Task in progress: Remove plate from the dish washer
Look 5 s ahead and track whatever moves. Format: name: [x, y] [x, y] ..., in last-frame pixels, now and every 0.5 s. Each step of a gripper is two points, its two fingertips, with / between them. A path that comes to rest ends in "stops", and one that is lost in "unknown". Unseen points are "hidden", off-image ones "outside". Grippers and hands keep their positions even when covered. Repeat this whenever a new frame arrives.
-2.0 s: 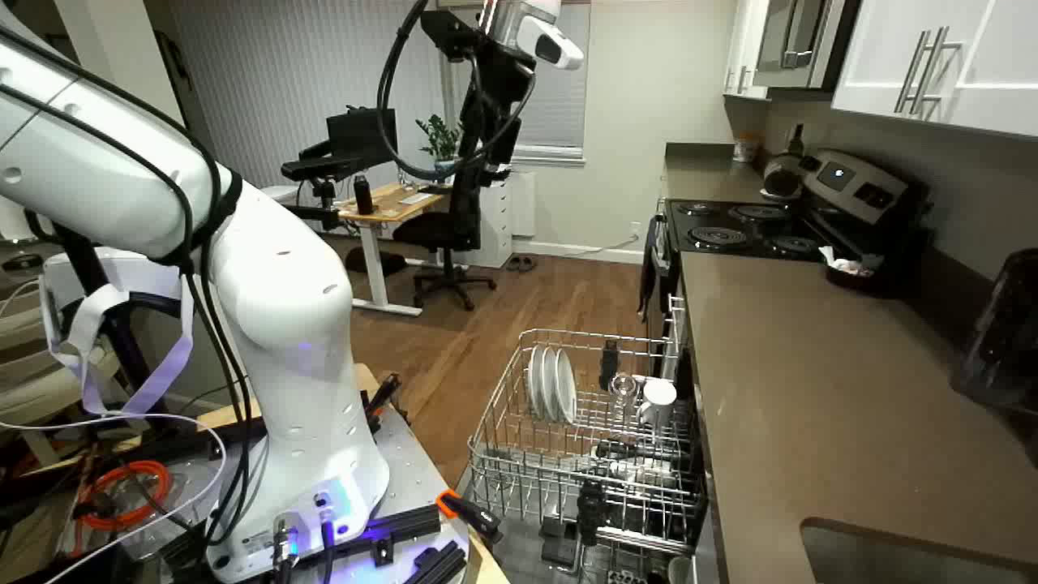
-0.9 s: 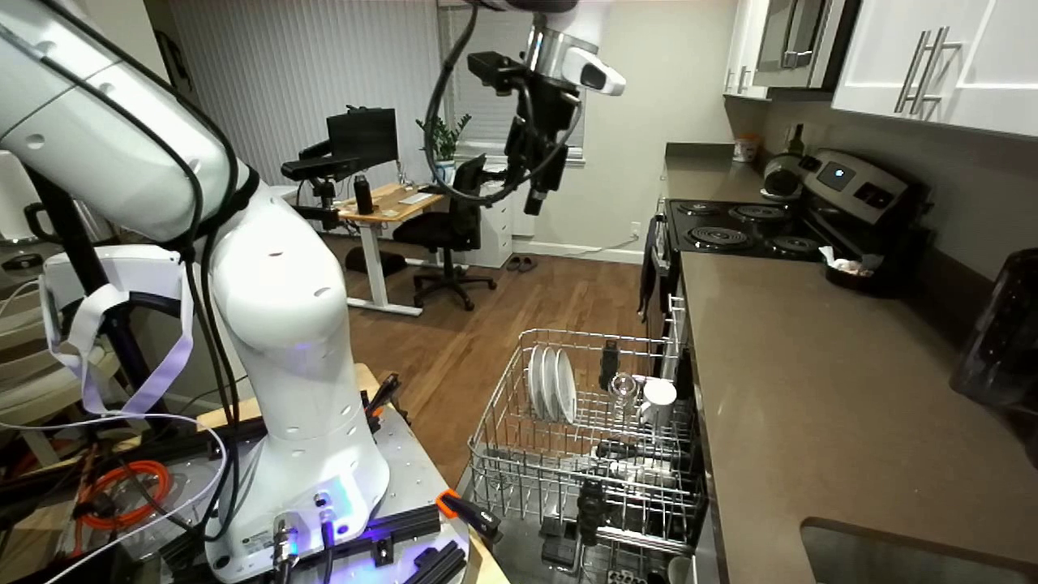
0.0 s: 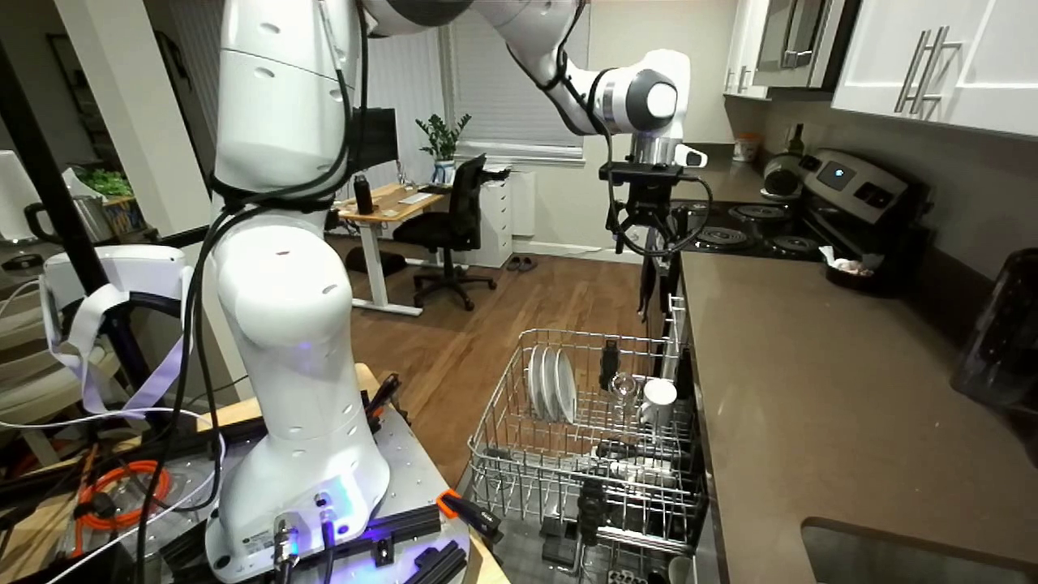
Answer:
gripper: [663, 262]/[621, 255] [656, 270]/[615, 266] [634, 288]/[597, 285] [611, 301]/[577, 298] [601, 336]/[569, 330] [602, 350]/[570, 344] [593, 349]/[562, 342] [585, 356]/[554, 349] [583, 365]/[555, 360] [573, 364]/[560, 362] [566, 361]/[563, 360]

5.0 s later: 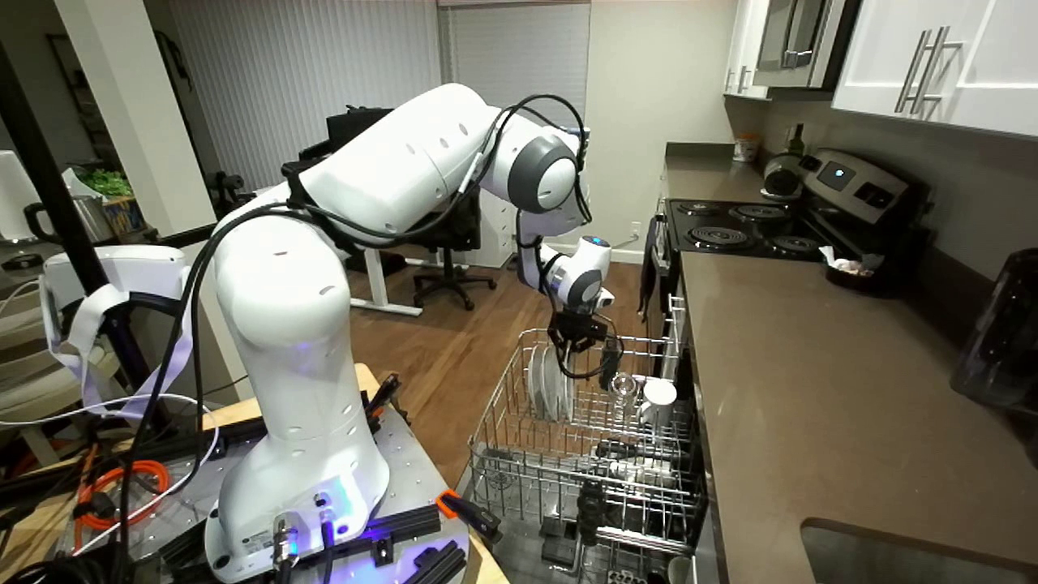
white plate: [564, 386] [564, 385] [561, 377] [558, 369] [557, 357] [567, 359] [574, 391] stops
gripper: [566, 361]/[563, 360] [568, 362]/[566, 361] [567, 353]/[564, 353] [559, 337]/[557, 336] [554, 329]/[551, 328] [561, 326]/[558, 326] [574, 332]/[571, 332] [573, 338]/[563, 336] [577, 355]/[552, 349] [582, 368]/[557, 361] [580, 375]/[563, 370]

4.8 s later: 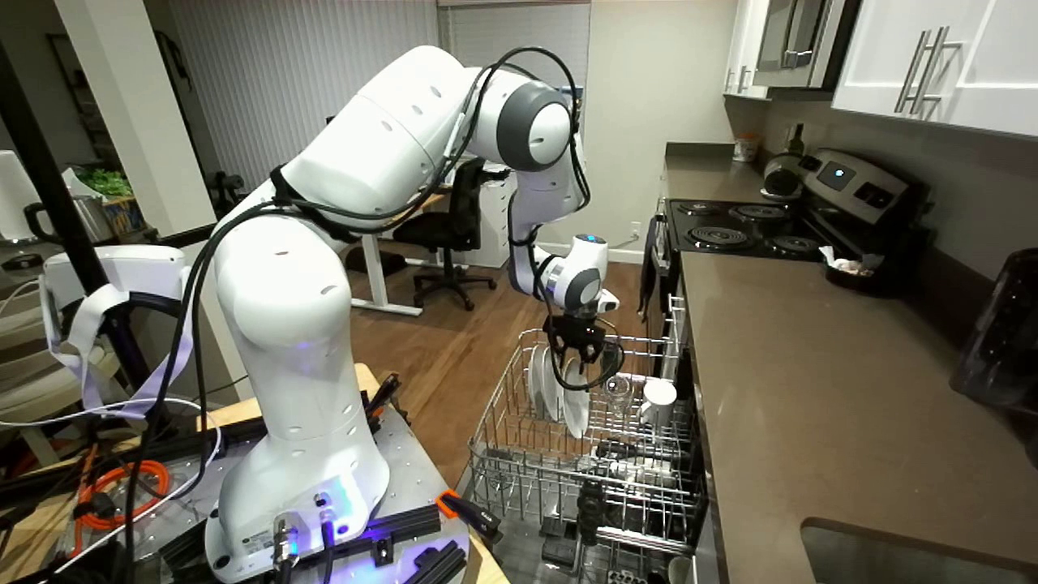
white plate: [576, 399] [576, 394] [576, 388] [568, 376] [564, 374] [564, 382] stops
gripper: [580, 372]/[562, 367] [573, 373]/[566, 371] [573, 362]/[571, 361] [570, 347]/[567, 346] [555, 327]/[553, 326] [560, 332]/[549, 329] [576, 350]/[550, 342] [584, 351]/[551, 342] [581, 353]/[556, 346] stops

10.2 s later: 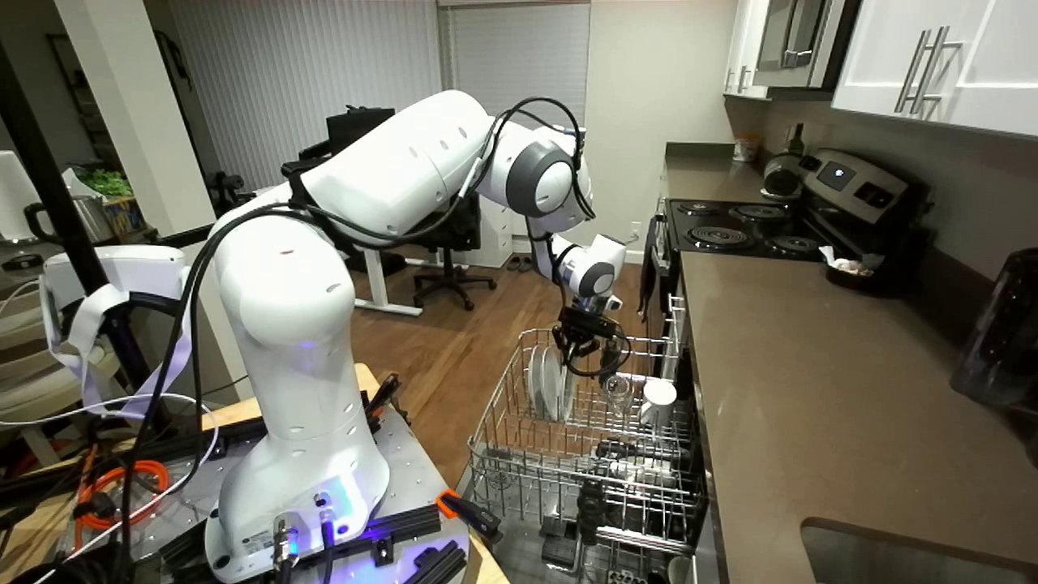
gripper: [567, 366]/[564, 365] [565, 363]/[563, 362] [563, 357]/[561, 356] [561, 355]/[559, 354] [559, 350]/[557, 350] [555, 344]/[552, 343] [548, 345]/[546, 344] [548, 352]/[546, 351] [548, 353]/[546, 353] [549, 349]/[546, 348] [551, 342]/[549, 341]

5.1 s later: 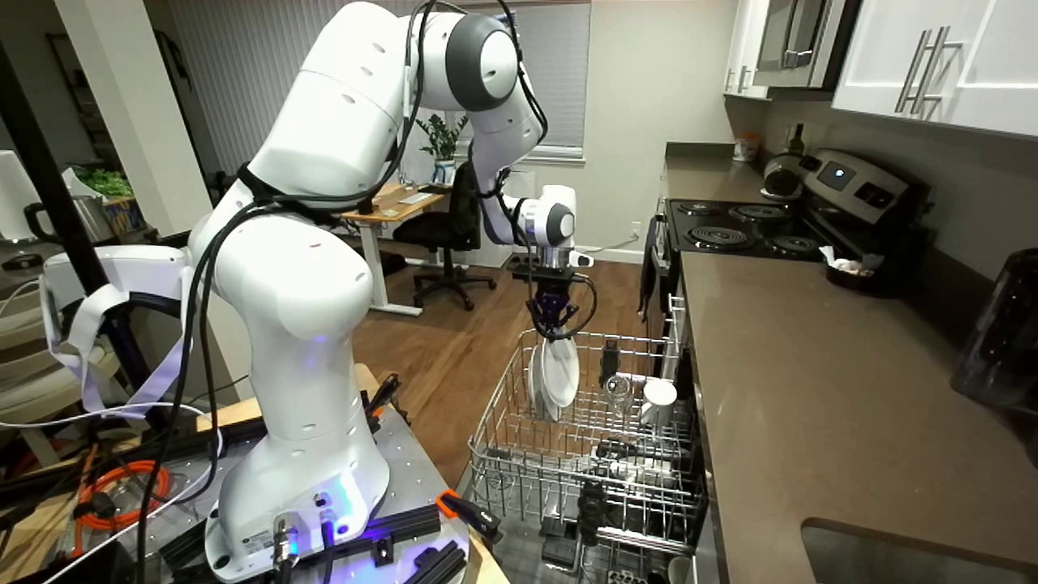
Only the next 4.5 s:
white plate: [560, 368] [571, 371] [589, 368] [603, 362] [615, 353] [621, 346] [625, 339] [628, 332] [656, 334] [690, 337]
gripper: [551, 342]/[549, 341] [560, 344]/[557, 344] [576, 343]/[573, 343] [581, 338]/[579, 339] [591, 330]/[589, 332] [589, 328]/[587, 329] [590, 330]/[588, 332] [597, 316]/[596, 318] [620, 310]/[619, 312] [653, 323]/[652, 325]

